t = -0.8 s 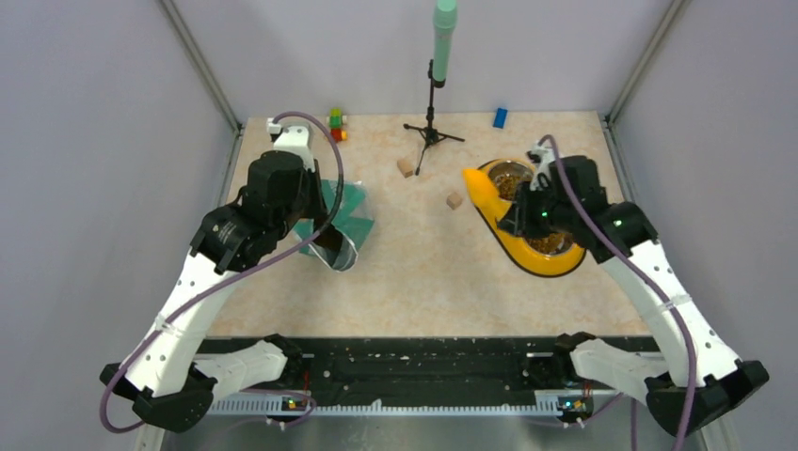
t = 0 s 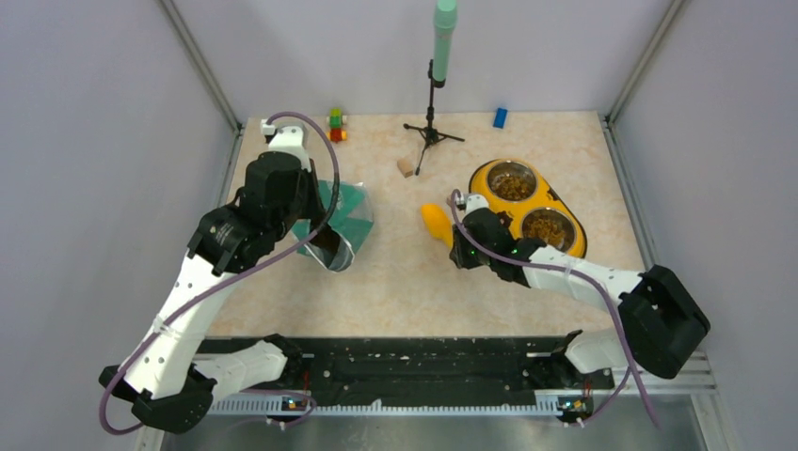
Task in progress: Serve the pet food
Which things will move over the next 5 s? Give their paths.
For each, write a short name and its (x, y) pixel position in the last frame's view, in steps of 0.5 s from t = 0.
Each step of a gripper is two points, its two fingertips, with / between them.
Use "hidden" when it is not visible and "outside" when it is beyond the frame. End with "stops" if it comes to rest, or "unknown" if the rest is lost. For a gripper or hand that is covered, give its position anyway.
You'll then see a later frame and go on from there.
green pet food bag: (334, 224) (334, 224) (334, 226) (334, 229) (331, 229) (330, 225) (330, 218) (331, 209) (348, 246) (373, 302) (375, 305)
robot's left gripper: (319, 190)/(319, 190) (319, 190)/(319, 190) (323, 193)/(323, 193) (324, 192)/(324, 192) (323, 191)/(323, 191) (322, 189)/(322, 189) (318, 178)/(318, 178) (298, 158)/(321, 154) (287, 156)/(318, 154) (323, 216)/(337, 211) (316, 229)/(331, 224)
robot's right gripper: (453, 253)/(459, 252) (449, 255)/(458, 253) (419, 209)/(444, 196) (377, 237)/(385, 213) (354, 226)/(358, 203) (344, 212)/(345, 205) (346, 195)/(346, 195) (374, 154)/(374, 154) (373, 147)/(376, 146) (442, 223)/(466, 206) (474, 260)/(501, 251)

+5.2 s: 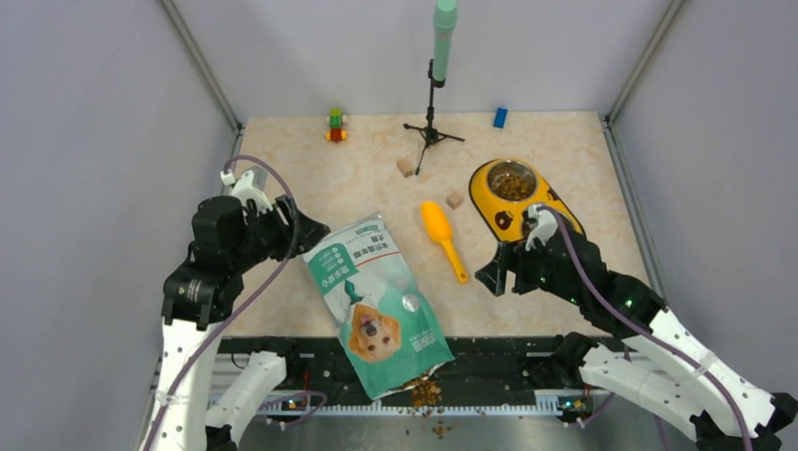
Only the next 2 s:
robot's left gripper: (313, 233)/(329, 228) (305, 241)/(330, 230) (298, 257)/(326, 240) (279, 227)/(308, 208) (264, 211)/(294, 192)
robot's right gripper: (478, 271)/(504, 264) (479, 279)/(513, 274) (481, 273)/(520, 273) (496, 207)/(528, 223) (500, 199)/(533, 213)

